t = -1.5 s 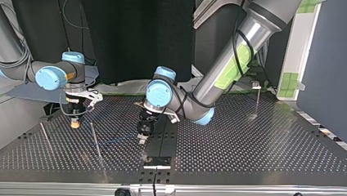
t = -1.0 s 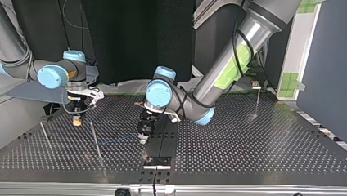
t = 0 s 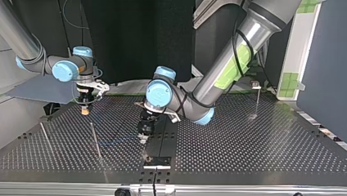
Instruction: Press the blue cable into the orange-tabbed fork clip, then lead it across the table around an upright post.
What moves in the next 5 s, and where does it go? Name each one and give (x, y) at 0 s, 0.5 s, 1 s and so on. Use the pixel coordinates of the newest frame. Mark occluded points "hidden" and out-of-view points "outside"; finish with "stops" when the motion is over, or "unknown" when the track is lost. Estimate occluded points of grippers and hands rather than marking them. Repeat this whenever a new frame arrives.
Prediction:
blue cable: (144, 133) (143, 133) (142, 133) (141, 134) (141, 134) (140, 134) (139, 134) (139, 134) (139, 133) (140, 129) (140, 125)
robot's left gripper: (142, 140) (142, 140) (143, 140) (143, 140) (143, 140) (143, 140) (143, 139) (142, 139) (142, 138) (144, 132) (146, 125)
robot's right gripper: (87, 110) (91, 105) (97, 99) (100, 95) (104, 89) (101, 88) (100, 84) stops

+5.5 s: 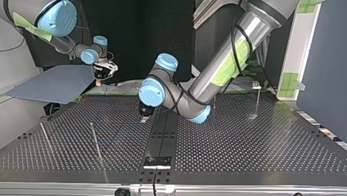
robot's left gripper: (143, 117) (143, 115) (132, 120) (123, 124) (122, 121) (127, 121) (127, 122) (127, 123) (131, 123) (134, 125) (143, 120)

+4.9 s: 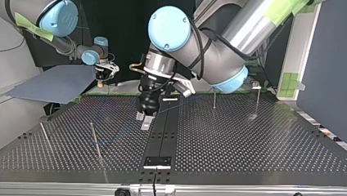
robot's left gripper: (143, 123) (148, 105) (153, 94) (159, 86) (165, 78) (172, 71) (177, 63) (183, 56) stops

